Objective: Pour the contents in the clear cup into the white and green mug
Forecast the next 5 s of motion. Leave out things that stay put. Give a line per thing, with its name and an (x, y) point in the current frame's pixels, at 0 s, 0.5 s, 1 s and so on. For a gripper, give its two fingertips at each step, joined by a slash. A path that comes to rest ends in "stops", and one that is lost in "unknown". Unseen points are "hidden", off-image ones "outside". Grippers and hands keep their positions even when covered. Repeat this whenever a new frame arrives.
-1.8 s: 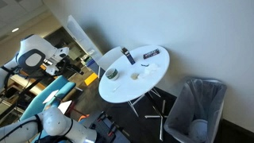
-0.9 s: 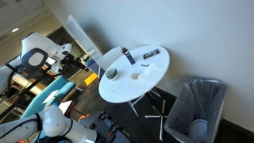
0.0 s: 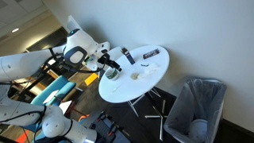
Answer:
clear plastic cup: (134, 75) (134, 75) (134, 75) (134, 75) (134, 75) (134, 74) (129, 70) (121, 65) (114, 66) stops
gripper: (121, 70)/(114, 68) (123, 70)/(116, 67) (132, 72)/(126, 67) (137, 76)/(132, 71) (138, 76)/(134, 72) (137, 74)/(136, 73) (134, 70)/(134, 70) (122, 63)/(122, 63) (112, 63)/(112, 63) stops

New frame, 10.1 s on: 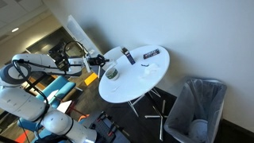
clear plastic cup: (112, 64) (112, 64) (112, 65) (114, 66) (115, 64) (119, 65) (123, 66) (138, 70) (145, 71) (159, 77) (174, 84)
gripper: (109, 60)/(109, 61) (109, 60)/(109, 60) (110, 62)/(110, 63) (112, 63)/(111, 63) (113, 60)/(113, 61) (115, 61)/(114, 61) (120, 63)/(120, 63) (134, 68)/(134, 68) (143, 71)/(143, 70) (155, 79)/(155, 78) (174, 91)/(174, 90)

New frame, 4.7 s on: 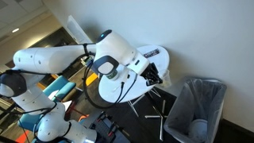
clear plastic cup: (165, 79) (178, 87) (191, 103) (198, 128) stops
gripper: (162, 83)/(162, 82) (179, 94)/(179, 93) (187, 98)/(187, 96) (187, 97)/(188, 87) (170, 86)/(168, 73) (138, 79)/(135, 68) (123, 75)/(119, 68) (121, 76)/(117, 70) (124, 76)/(120, 70) (125, 80)/(121, 74) (123, 80)/(120, 76)

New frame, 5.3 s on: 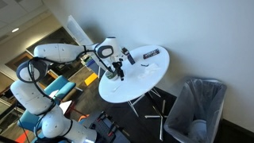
white plastic spoon: (116, 88) (116, 88) (116, 88) (116, 88) (116, 88) (116, 86) (115, 79) (113, 68) (112, 64) (110, 65) (110, 68)
gripper: (123, 80)/(119, 76) (123, 82)/(120, 78) (123, 84)/(120, 80) (123, 85)/(120, 81) (122, 84)/(121, 82) (121, 84)/(121, 83) (119, 75)/(119, 75) (114, 61)/(113, 61) (112, 57)/(112, 57) (109, 59)/(109, 59) (110, 62)/(110, 62)

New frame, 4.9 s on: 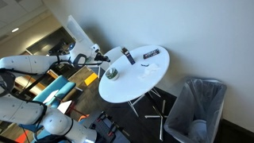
gripper: (110, 61)/(109, 61) (111, 63)/(110, 63) (112, 65)/(111, 65) (113, 65)/(112, 65) (112, 65)/(111, 65) (111, 67)/(111, 68) (112, 67)/(111, 67) (111, 67)/(111, 67) (111, 69)/(110, 69) (112, 66)/(111, 66) (111, 66)/(110, 66)

